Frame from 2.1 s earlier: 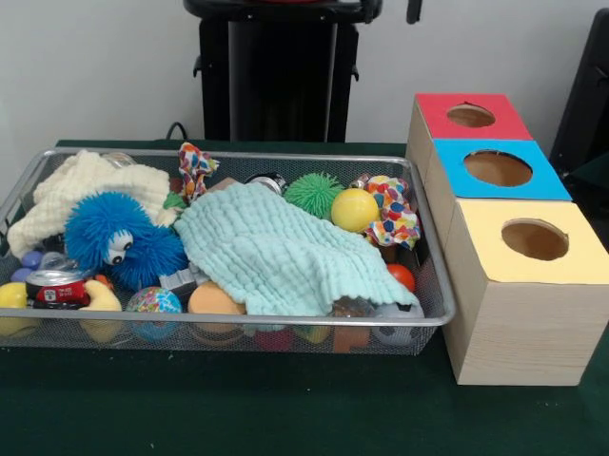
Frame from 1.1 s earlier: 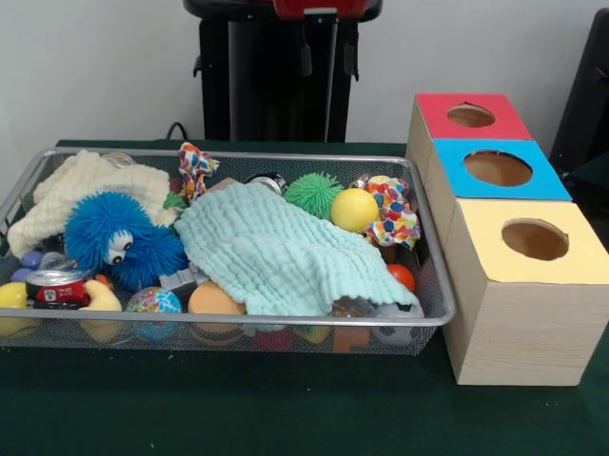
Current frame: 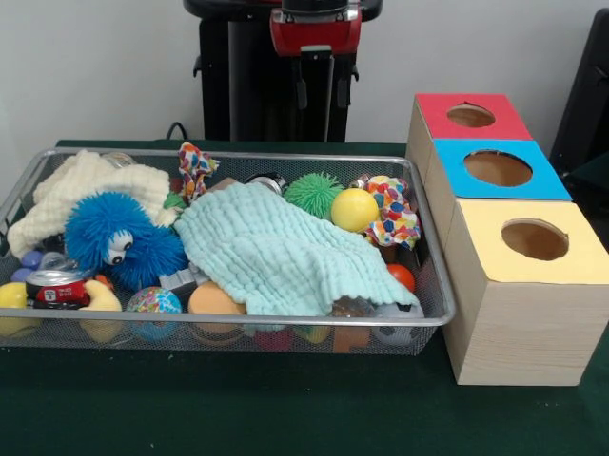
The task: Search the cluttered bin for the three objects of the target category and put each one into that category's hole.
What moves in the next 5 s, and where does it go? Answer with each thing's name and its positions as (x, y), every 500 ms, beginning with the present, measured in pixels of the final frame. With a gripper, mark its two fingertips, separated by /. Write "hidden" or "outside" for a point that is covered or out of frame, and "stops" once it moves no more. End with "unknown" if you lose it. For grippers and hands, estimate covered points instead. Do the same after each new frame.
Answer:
gripper: (335, 107)/(304, 108) (337, 71)/(307, 72) (338, 62)/(307, 63) (340, 92)/(306, 93) (349, 133)/(312, 135) (342, 174)/(303, 176) (322, 205)/(283, 208) (313, 216)/(274, 218) stops

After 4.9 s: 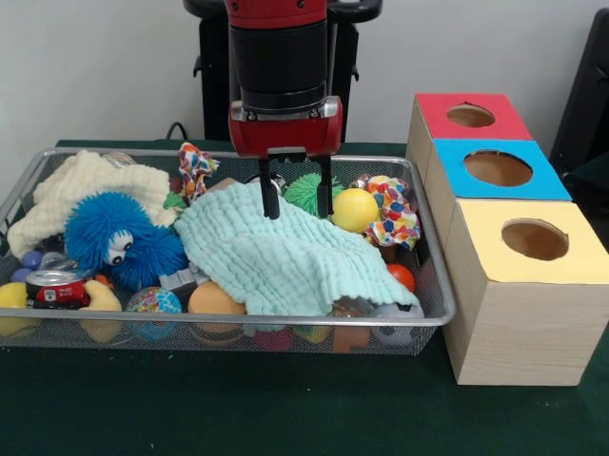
gripper: (313, 216)/(274, 218) (310, 213)/(271, 215) (263, 201)/(223, 202) (237, 197)/(196, 197) (267, 185)/(224, 187) (236, 175)/(192, 175) (197, 161)/(157, 160) (216, 161)/(180, 162) (263, 171)/(229, 173) (230, 147)/(198, 149) (194, 134)/(163, 136)

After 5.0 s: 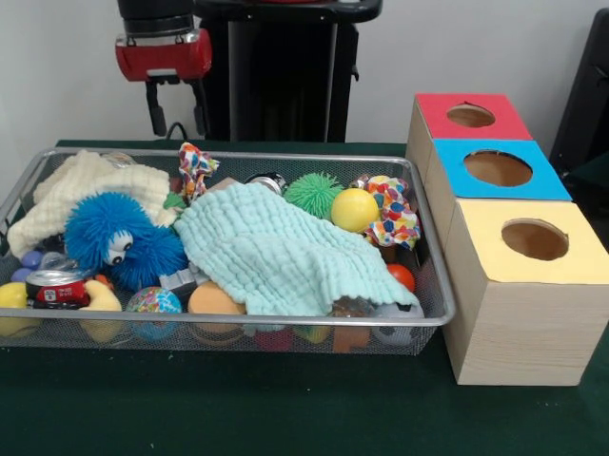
gripper: (194, 133)/(162, 135) (206, 118)/(173, 120) (216, 111)/(182, 113) (232, 126)/(198, 128) (228, 160)/(193, 164) (225, 203)/(188, 209) (219, 238)/(181, 244) (199, 245)/(159, 253) (146, 234)/(103, 243) (90, 239)/(42, 248) (79, 246)/(31, 256)

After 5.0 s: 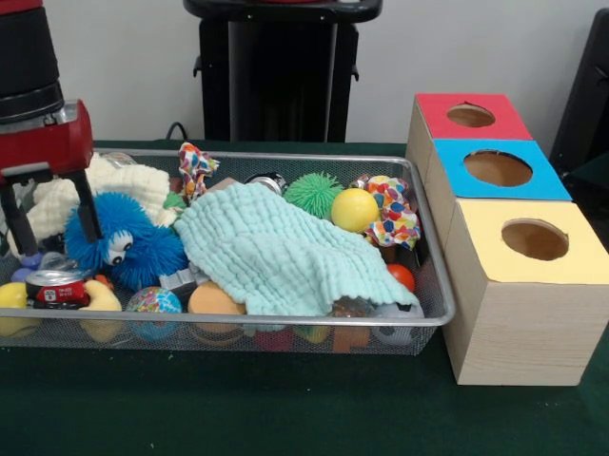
gripper: (78, 244)/(30, 254) (106, 283)/(60, 294) (174, 329)/(132, 343) (209, 345)/(169, 361) (202, 354)/(161, 370) (176, 327)/(133, 343) (143, 257)/(102, 270) (162, 241)/(122, 255) (182, 253)/(144, 266) (187, 255)/(150, 267) (190, 263)/(153, 274)

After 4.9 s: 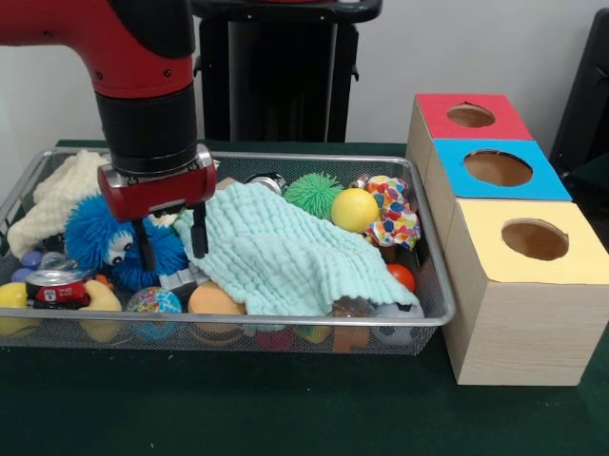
gripper: (191, 261)/(154, 273) (183, 274)/(146, 285) (192, 293)/(157, 305) (194, 299)/(158, 311) (177, 292)/(140, 303) (141, 282)/(102, 292) (122, 283)/(80, 291) (97, 290)/(52, 297) (76, 301)/(27, 307) (72, 336)/(21, 343) (81, 337)/(32, 345)

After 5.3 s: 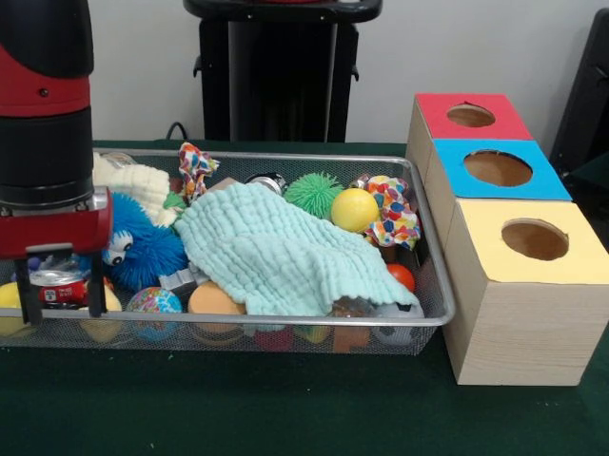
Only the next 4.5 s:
gripper: (82, 323)/(34, 331) (91, 273)/(44, 281) (97, 243)/(53, 250) (96, 247)/(55, 254) (100, 260)/(62, 268) (115, 282)/(79, 290) (121, 301)/(86, 309) (116, 302)/(81, 310) (119, 282)/(84, 291) (137, 267)/(102, 276)

